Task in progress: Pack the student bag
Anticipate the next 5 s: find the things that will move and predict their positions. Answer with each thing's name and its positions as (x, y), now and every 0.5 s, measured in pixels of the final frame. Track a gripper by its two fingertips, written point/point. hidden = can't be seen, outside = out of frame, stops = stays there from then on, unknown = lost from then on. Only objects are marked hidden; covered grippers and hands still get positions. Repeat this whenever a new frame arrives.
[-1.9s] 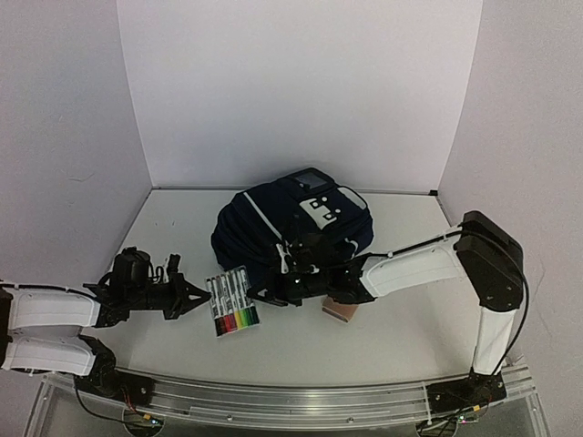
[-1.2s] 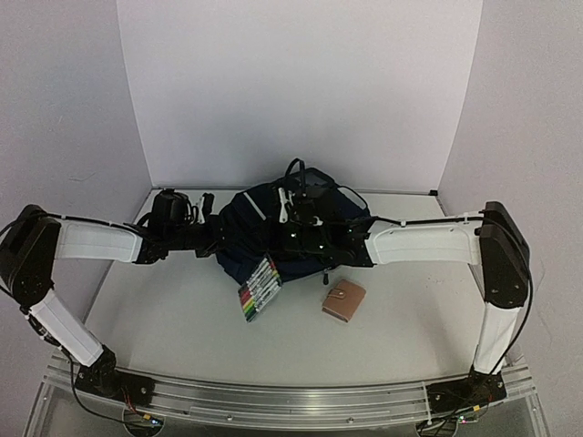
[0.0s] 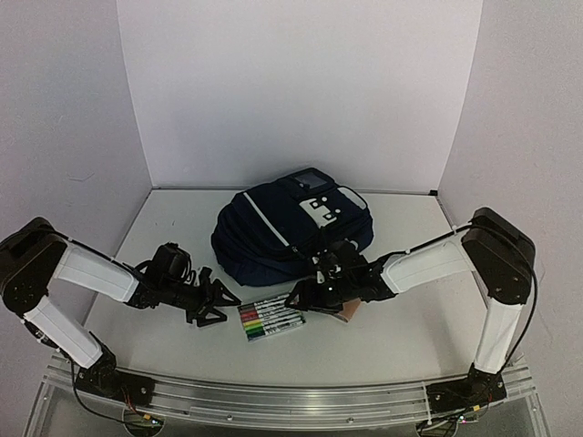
pack of colored markers: (271, 317) (268, 315) (261, 309) (218, 271) (191, 244) (190, 235) (196, 227) (220, 228) (248, 222) hidden (276, 214)
navy blue backpack: (289, 229) (289, 229) (289, 229) (289, 229) (289, 229) (289, 228) (292, 226) (292, 228) (286, 238) (283, 241) (288, 240)
left gripper: (241, 302)/(227, 319) (255, 311)/(244, 323) (253, 303)/(251, 308) (210, 267)/(209, 270) (182, 239)/(182, 243) (182, 232)/(181, 234) (189, 223)/(188, 226) (213, 224)/(212, 227) (243, 217)/(242, 220) (264, 210)/(263, 213) (268, 205)/(265, 219)
right gripper: (284, 304)/(308, 310) (282, 308)/(303, 314) (279, 309)/(295, 316) (267, 256)/(276, 269) (248, 230)/(256, 251) (249, 236)/(259, 254) (273, 201)/(277, 209) (279, 195)/(280, 200) (274, 203)/(276, 207) (276, 203)/(278, 208) (281, 206)/(283, 210)

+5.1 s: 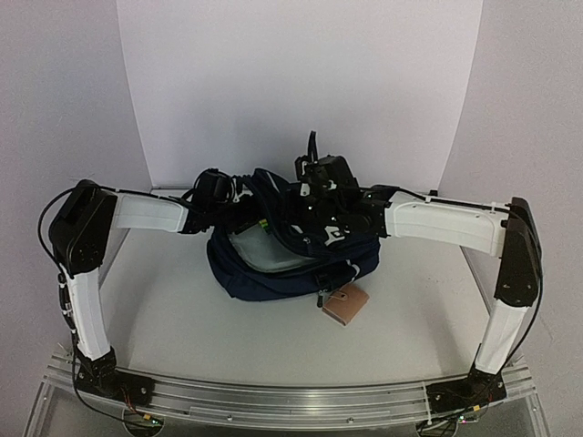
navy blue backpack: (290, 240) (290, 240) (290, 241) (291, 241) (291, 241) (291, 241) (266, 241) (257, 252) (256, 254) (256, 254) (261, 247)
left gripper: (268, 204)/(265, 221) (259, 202)/(257, 218) (267, 211)/(264, 226) (234, 208)/(237, 224) (210, 192)/(223, 210) (251, 176)/(264, 192) (232, 215)/(229, 225) (211, 233)/(208, 247) (206, 221)/(198, 240) (221, 230)/(214, 245) (240, 242)/(229, 256)
right gripper: (282, 207)/(284, 211) (282, 207)/(284, 211) (283, 207)/(285, 212) (305, 198)/(307, 207) (337, 203)/(343, 220) (356, 237)/(365, 258) (325, 223)/(330, 236) (307, 203)/(310, 219) (312, 213)/(320, 229) (309, 242)/(316, 259) (318, 212)/(331, 223)

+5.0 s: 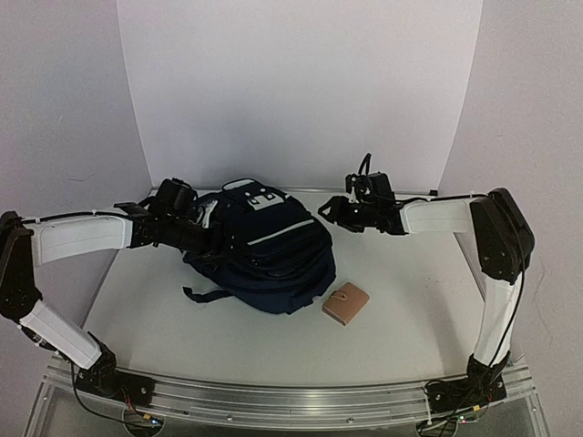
left gripper: (241, 242)/(230, 257) (213, 240)/(206, 252) (220, 239)/(213, 252) (229, 239)/(222, 252) (231, 239)/(226, 248) (236, 249)/(230, 259) (241, 249)/(235, 259) (244, 249)/(240, 258) (252, 254)/(249, 257) (281, 261)/(279, 265) (247, 236)/(241, 247)
right gripper: (318, 212)/(331, 222) (315, 215)/(332, 228) (308, 234)/(322, 249) (301, 252)/(311, 266) (310, 234)/(313, 240) (313, 226)/(315, 231) (314, 227)/(316, 231) (314, 228)/(316, 232) (315, 228)/(316, 233) (317, 232)/(319, 238) (315, 219)/(319, 230)

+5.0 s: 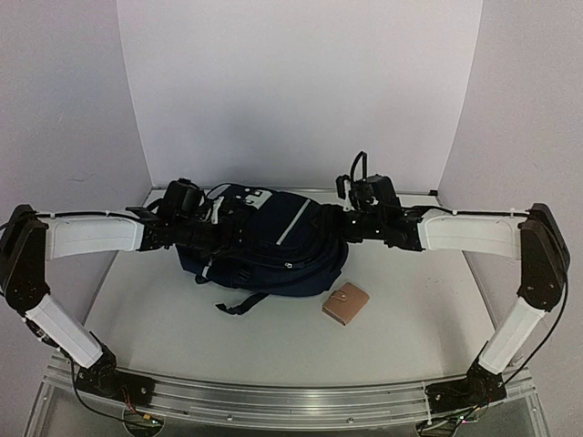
navy blue backpack: (262, 241) (262, 241) (262, 241) (262, 241) (262, 241) (255, 243) (245, 247) (245, 247) (245, 247) (246, 250) (244, 255)
left gripper: (244, 234)/(239, 246) (224, 238)/(220, 249) (222, 242)/(217, 253) (225, 246)/(221, 252) (217, 249)/(215, 253) (199, 243)/(197, 248) (193, 232)/(191, 237) (268, 233)/(260, 243) (295, 226)/(286, 239) (285, 235)/(279, 243) (273, 241)/(268, 248)
right gripper: (315, 218)/(319, 229) (296, 251)/(303, 262) (292, 259)/(298, 268) (290, 264)/(295, 269) (293, 263)/(296, 267) (310, 244)/(312, 248) (312, 240)/(314, 243) (313, 242)/(315, 245) (315, 243)/(317, 247) (322, 237)/(323, 240) (311, 227)/(312, 229)

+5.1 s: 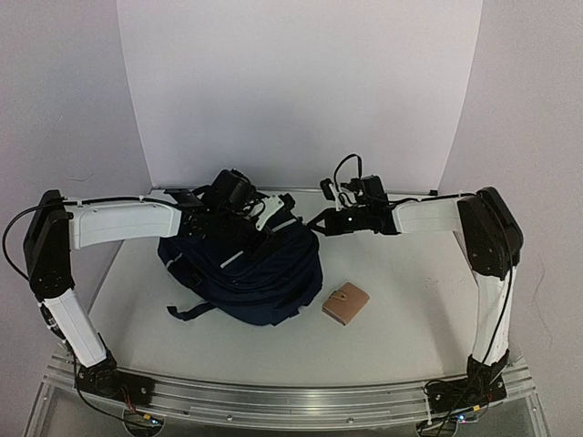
navy blue backpack: (242, 256) (240, 257) (240, 257) (243, 257) (248, 257) (256, 252) (255, 252) (261, 256) (266, 261) (269, 264) (259, 265)
brown leather wallet: (345, 303) (345, 303) (345, 303) (345, 303) (345, 303) (345, 303) (345, 303) (346, 309) (347, 315) (348, 320) (348, 320)
left gripper: (270, 241)/(264, 249) (268, 245)/(262, 253) (250, 228)/(242, 236) (228, 223)/(220, 232) (211, 235)/(204, 243) (234, 193)/(217, 206) (207, 218)/(184, 233) (206, 223)/(191, 234) (206, 229)/(197, 236) (203, 234)/(200, 237) (193, 235)/(190, 239)
right gripper: (306, 224)/(308, 226) (294, 219)/(296, 222) (296, 207)/(299, 211) (296, 210)/(300, 217) (291, 228)/(297, 238) (270, 269)/(277, 276) (269, 273)/(274, 279) (265, 281)/(270, 286) (261, 289)/(265, 294) (257, 296)/(261, 300) (249, 294)/(252, 299)

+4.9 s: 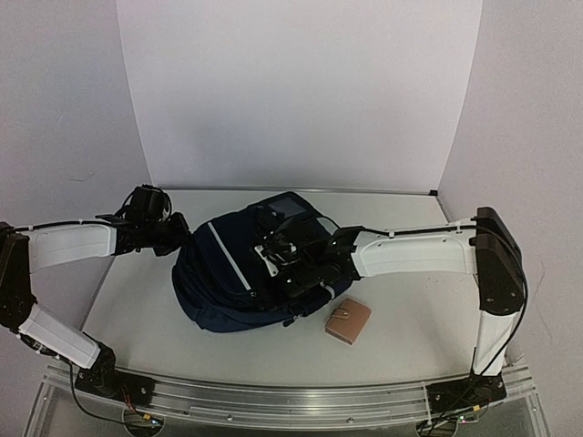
navy blue backpack: (261, 265) (254, 264) (248, 265) (248, 265) (249, 265) (264, 257) (280, 248) stops
left gripper: (193, 236)/(190, 239) (191, 233)/(189, 237) (195, 221)/(192, 226) (202, 213)/(195, 222) (207, 232)/(201, 241) (225, 226)/(220, 235) (245, 218)/(240, 225) (236, 255)/(232, 264) (241, 269)/(238, 277) (241, 268)/(239, 273) (238, 266)/(236, 270)
right gripper: (253, 295)/(257, 300) (231, 292)/(235, 297) (213, 293)/(217, 297) (223, 280)/(231, 288) (247, 264)/(255, 273) (264, 254)/(271, 262) (281, 244)/(286, 252) stops

